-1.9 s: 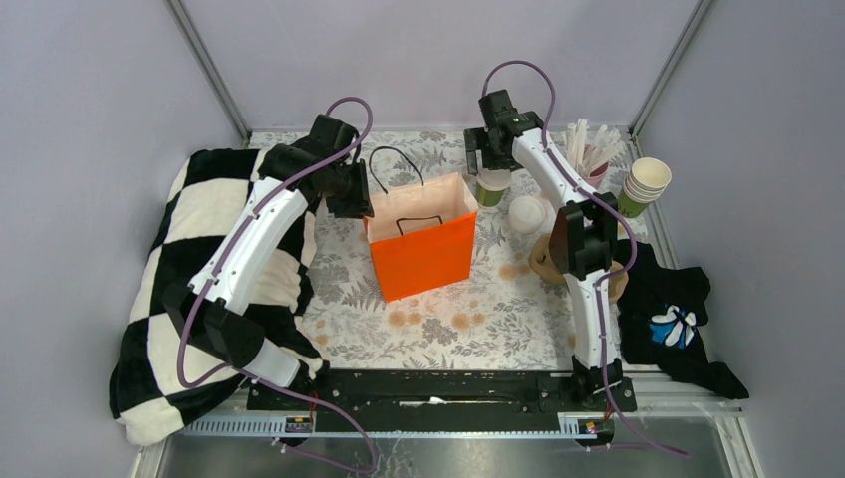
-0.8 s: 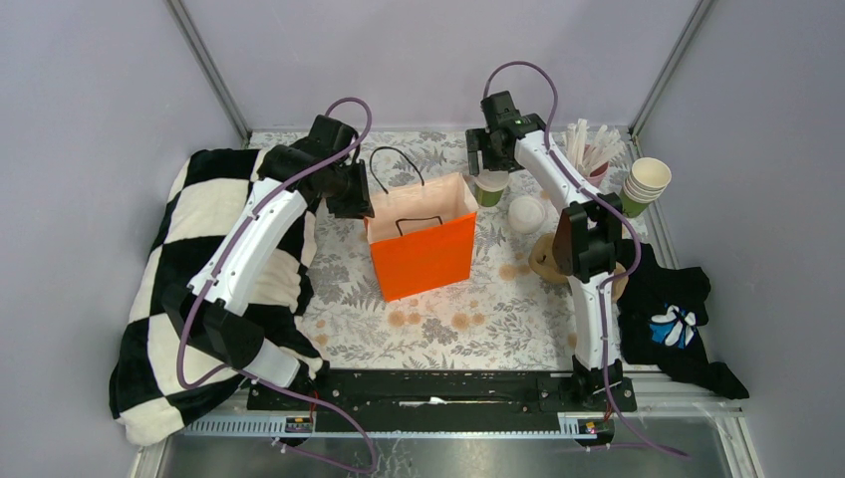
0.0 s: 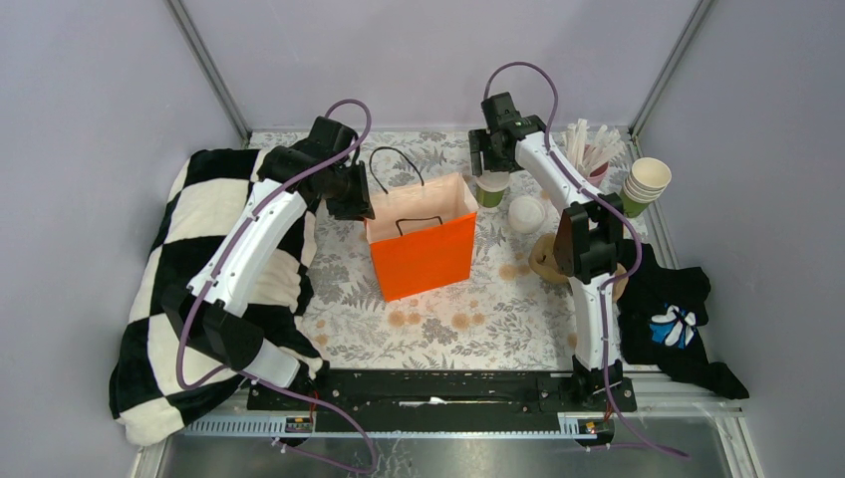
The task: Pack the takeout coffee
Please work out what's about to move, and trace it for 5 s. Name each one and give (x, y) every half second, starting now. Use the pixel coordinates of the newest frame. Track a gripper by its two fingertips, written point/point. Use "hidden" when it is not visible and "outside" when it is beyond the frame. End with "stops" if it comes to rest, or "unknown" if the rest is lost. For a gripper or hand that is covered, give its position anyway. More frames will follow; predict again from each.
orange paper bag: (420, 238) (420, 238) (424, 234) (411, 230) (405, 247) (404, 247) (404, 246) (404, 249) (404, 255) stops
green coffee cup with white lid: (491, 189) (498, 190) (515, 198) (508, 189) (462, 212) (423, 235) (413, 243) hidden hidden hidden hidden
brown cardboard cup carrier: hidden hidden hidden (416, 238) (414, 251) (412, 252) (410, 252) (409, 256) hidden hidden (409, 255)
robot's left gripper: (364, 217)/(373, 215) (362, 217)/(373, 214) (370, 213)/(372, 212) (364, 201)/(364, 201) (359, 208)/(359, 208) (361, 208)/(361, 208) (362, 213)/(362, 213) (362, 219)/(362, 219) (362, 236)/(362, 236) stops
robot's right gripper: (481, 174)/(509, 170) (487, 173)/(516, 170) (504, 181)/(537, 180) (506, 177)/(539, 174) (465, 211)/(491, 187) (428, 243)/(446, 210) (412, 253)/(431, 217) (416, 275)/(426, 238) (410, 274)/(419, 238) (413, 278)/(417, 243) (416, 282)/(416, 248)

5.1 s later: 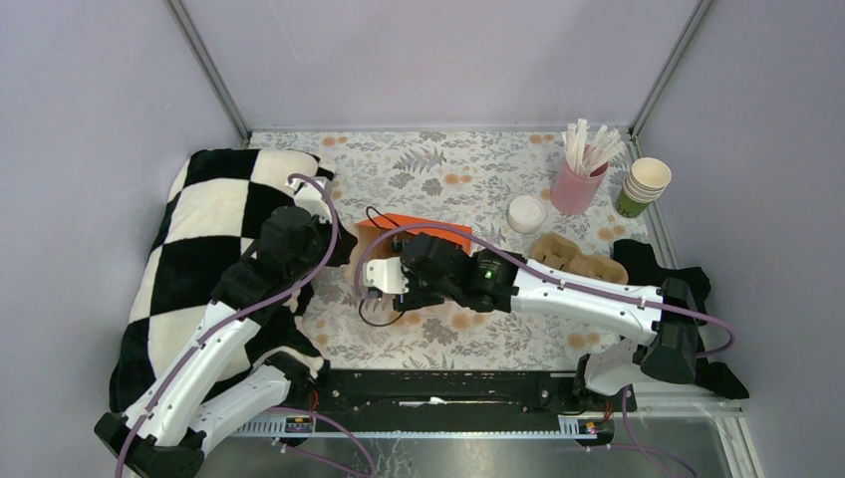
robot's left gripper: (356, 238)/(356, 238) (355, 245)/(355, 245) (354, 250)/(354, 250) (356, 253)/(356, 253) (351, 252)/(351, 252) (349, 254)/(349, 254) (350, 254)/(350, 254) (349, 255)/(349, 255) (349, 253)/(349, 253) (352, 261)/(352, 261) (353, 267)/(353, 267)
robot's right gripper: (418, 283)/(417, 249) (421, 267)/(421, 235) (428, 256)/(431, 224) (416, 251)/(420, 220) (412, 255)/(413, 224) (422, 254)/(421, 224) (419, 249)/(419, 219) (413, 249)/(413, 220) (408, 246)/(409, 216) (415, 259)/(414, 228) (419, 271)/(418, 240)

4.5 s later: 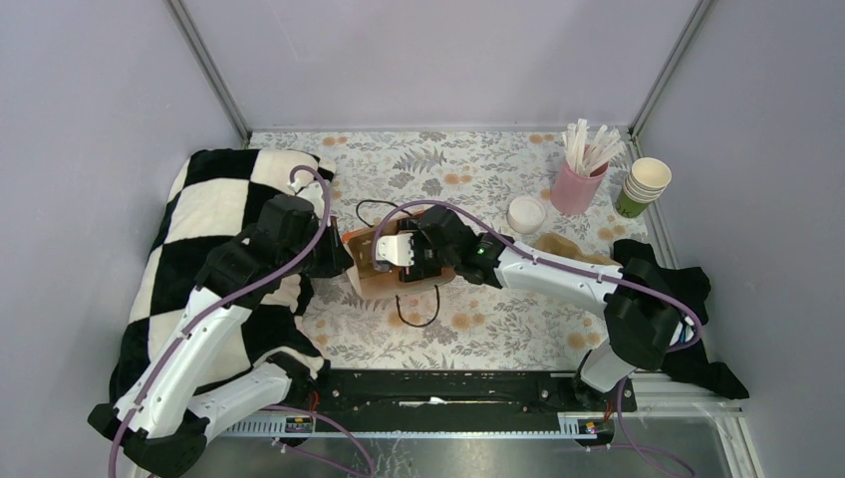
robot's left gripper: (352, 261)/(352, 261) (352, 267)/(352, 267) (344, 256)/(344, 256) (345, 250)/(345, 250) (343, 248)/(343, 248) (342, 245)/(342, 245) (341, 243)/(341, 243) (341, 239)/(341, 239) (343, 242)/(343, 242) (346, 245)/(346, 245) (349, 250)/(349, 250)
robot's right gripper: (415, 259)/(414, 228) (419, 271)/(417, 240) (416, 271)/(415, 241) (415, 268)/(414, 237) (425, 267)/(422, 236) (422, 266)/(419, 236) (417, 263)/(415, 231) (420, 277)/(419, 240) (425, 280)/(427, 242) (421, 284)/(425, 245) (417, 292)/(422, 253)

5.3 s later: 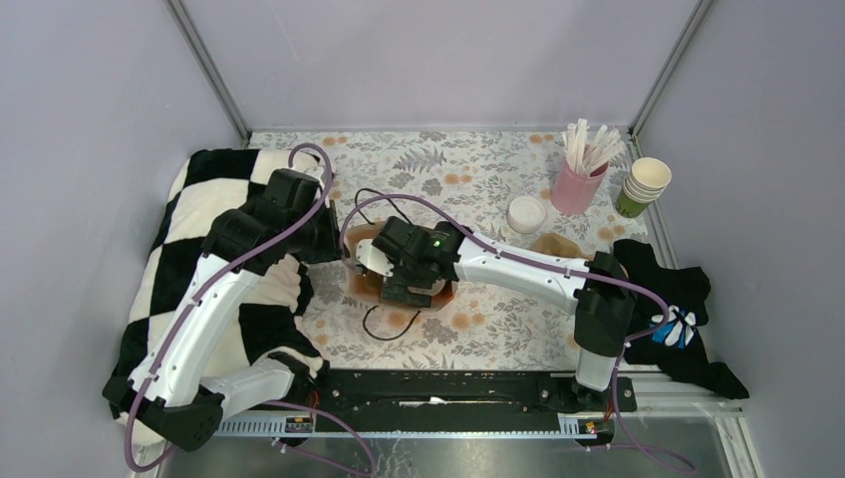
orange paper bag: (400, 265) (402, 270) (405, 270) (408, 267) (408, 259) (408, 255) (405, 246) (395, 243) (384, 241) stops
green coffee cup with white lid: (425, 277) hidden hidden hidden hidden hidden (425, 251) (414, 247) (403, 242) stops
robot's left gripper: (349, 254)/(349, 254) (353, 267)/(353, 267) (355, 270)/(355, 270) (357, 261)/(357, 261) (355, 258)/(355, 258) (354, 252)/(354, 252) (351, 248)/(351, 248) (342, 246)/(342, 246) (328, 242)/(335, 240) (307, 231)/(333, 224) (309, 220)/(337, 216)
robot's right gripper: (417, 294)/(422, 255) (418, 289)/(422, 250) (416, 289)/(421, 250) (419, 294)/(425, 253) (404, 289)/(413, 247) (394, 271)/(414, 229) (455, 198)/(499, 173) (533, 176)/(576, 177) (547, 158)/(587, 163) (574, 156)/(598, 159) (588, 168)/(598, 169)

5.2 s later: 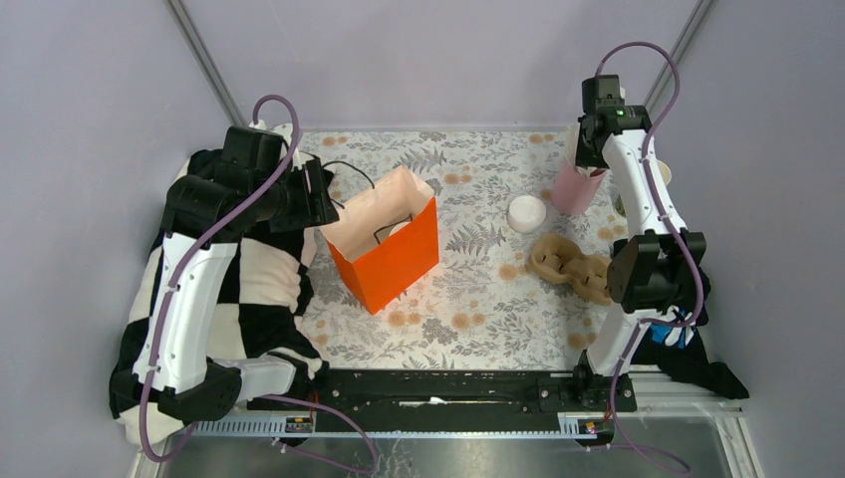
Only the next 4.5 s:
white wrapped straw: (590, 161) (589, 159) (588, 156) (588, 158) (591, 170) (592, 180) (590, 185) (593, 180) (600, 166) (475, 110)
robot's left gripper: (309, 220)/(337, 215) (307, 220)/(335, 215) (311, 219)/(339, 214) (315, 225)/(342, 219) (313, 235)/(341, 229) (316, 236)/(343, 233) (326, 237)/(355, 237) (320, 226)/(351, 227) (322, 219)/(353, 218) (309, 207)/(341, 200)
robot's right gripper: (589, 166)/(598, 167) (589, 166)/(591, 166) (609, 142)/(609, 142) (590, 147)/(590, 147) (590, 148)/(591, 148) (580, 150)/(608, 156) (588, 188)/(611, 198) (583, 199)/(583, 199) (602, 185)/(602, 185) (460, 118)/(460, 118)

